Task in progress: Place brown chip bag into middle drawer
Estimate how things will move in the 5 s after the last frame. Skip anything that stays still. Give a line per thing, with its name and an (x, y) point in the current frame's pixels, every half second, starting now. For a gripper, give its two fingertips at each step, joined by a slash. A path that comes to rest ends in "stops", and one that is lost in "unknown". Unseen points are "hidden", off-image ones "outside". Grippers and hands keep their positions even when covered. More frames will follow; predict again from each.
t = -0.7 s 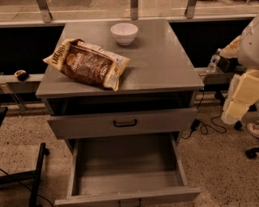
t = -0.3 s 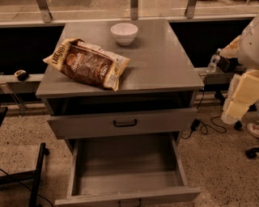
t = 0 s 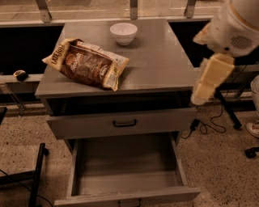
brown chip bag: (88, 64) (88, 64) (88, 64) (87, 64) (86, 68) (87, 74) (98, 84) (114, 94) (130, 105) (126, 113) (124, 139)
robot gripper with yellow fingers: (197, 101)/(194, 40) (139, 76)/(144, 25) (94, 80)/(104, 42) (88, 83)/(98, 52) (90, 78)/(98, 58) (96, 70)/(99, 61) (109, 74)/(111, 69) (127, 85)/(128, 79) (144, 95)/(145, 89) (139, 104)/(141, 97) (136, 132)/(137, 126)

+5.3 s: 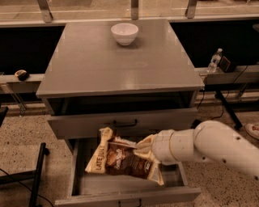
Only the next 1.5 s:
brown chip bag: (124, 159) (126, 170) (124, 172) (125, 174)
robot gripper with yellow fingers: (134, 152)/(136, 146) (135, 164)/(137, 159) (134, 167)/(135, 163) (132, 166)/(134, 162)

